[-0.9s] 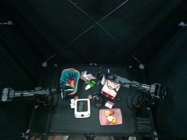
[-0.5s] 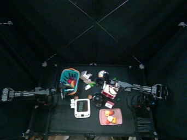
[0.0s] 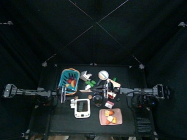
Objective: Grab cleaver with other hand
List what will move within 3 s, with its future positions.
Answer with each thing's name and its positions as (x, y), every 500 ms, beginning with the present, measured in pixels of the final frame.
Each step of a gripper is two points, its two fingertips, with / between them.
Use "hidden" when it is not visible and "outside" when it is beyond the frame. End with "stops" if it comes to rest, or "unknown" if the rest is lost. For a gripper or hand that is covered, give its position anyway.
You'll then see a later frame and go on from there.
beige toy cleaver: (86, 91) (84, 96) (84, 96) (84, 96) (83, 96) (82, 96) (82, 97)
robot's left gripper: (75, 92)/(74, 99) (77, 92)/(77, 99) (79, 93)/(79, 101) (80, 94)/(79, 100) (80, 95)/(79, 98) (79, 96)/(79, 98) (78, 98)/(78, 101)
robot's right gripper: (96, 92)/(96, 89) (94, 96)/(94, 93) (93, 96)/(93, 94) (93, 96)/(93, 93) (93, 96)/(92, 94) (92, 98)/(92, 95) (91, 100)/(91, 98)

